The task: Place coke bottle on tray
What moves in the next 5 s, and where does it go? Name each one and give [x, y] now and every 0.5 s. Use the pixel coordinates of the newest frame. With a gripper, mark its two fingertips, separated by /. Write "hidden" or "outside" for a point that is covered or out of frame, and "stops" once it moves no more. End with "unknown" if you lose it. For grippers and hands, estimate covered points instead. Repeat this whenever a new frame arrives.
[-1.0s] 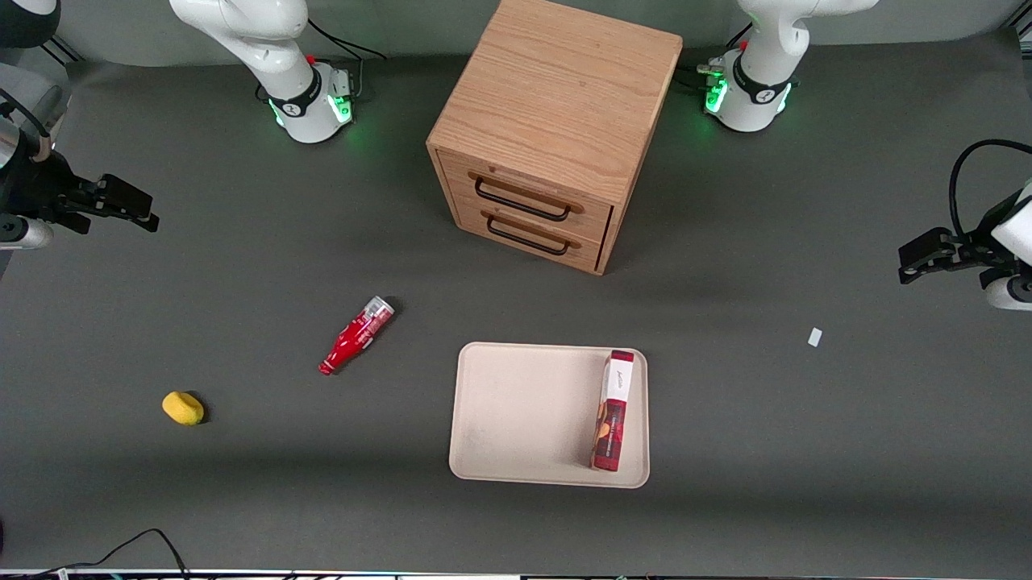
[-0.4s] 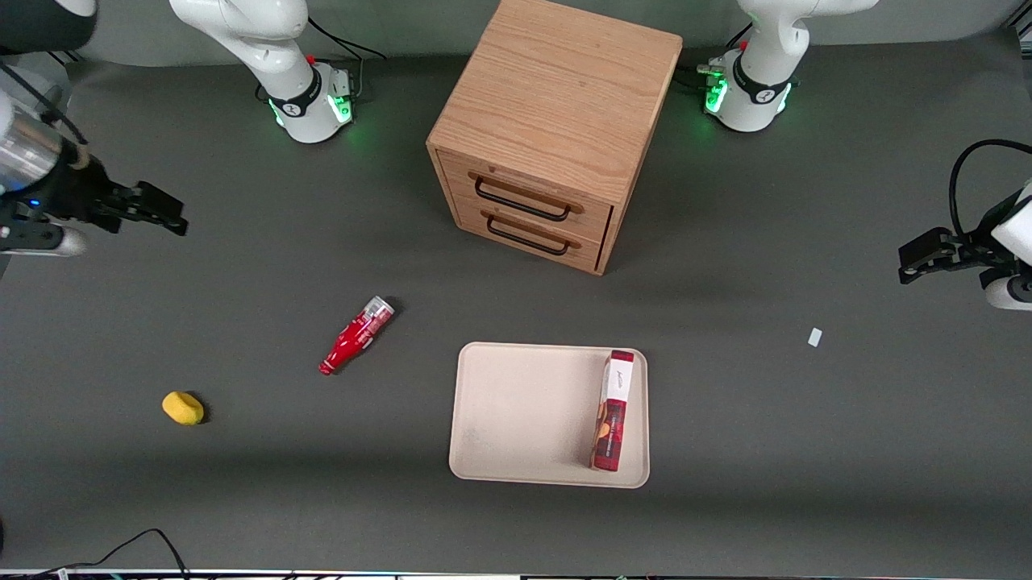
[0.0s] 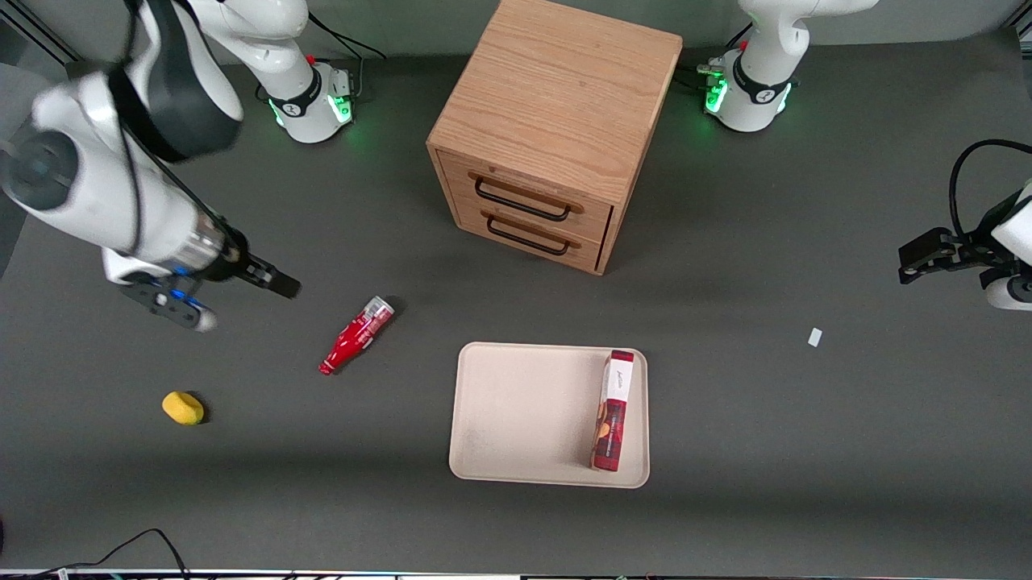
red coke bottle: [358, 333] [358, 333] [358, 333] [358, 333] [355, 335] [339, 351] [339, 373] [439, 395] [470, 413] stops
gripper: [248, 266]/[293, 288] [322, 288]/[354, 315] [347, 306]/[375, 332] [347, 312]/[375, 337] [353, 323]/[369, 337] [333, 337]/[352, 353] [328, 358]/[356, 366] [434, 386]/[463, 384] [458, 404]/[484, 403] [467, 402]/[492, 402] [453, 405]/[497, 405]

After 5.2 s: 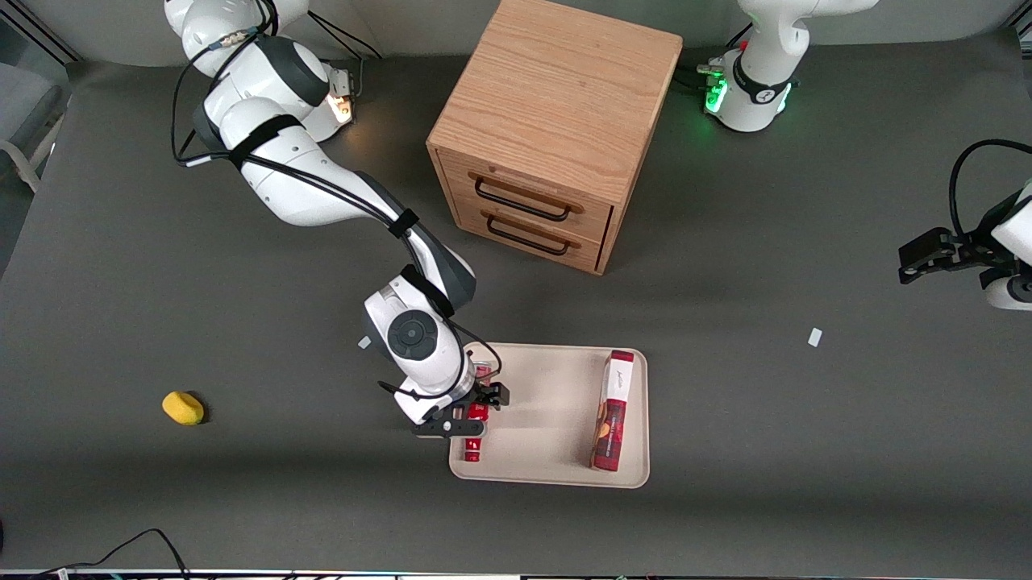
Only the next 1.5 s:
gripper: [455, 405]/[498, 405] [407, 423]/[453, 426] [298, 383]/[347, 387] [211, 265]/[264, 272]

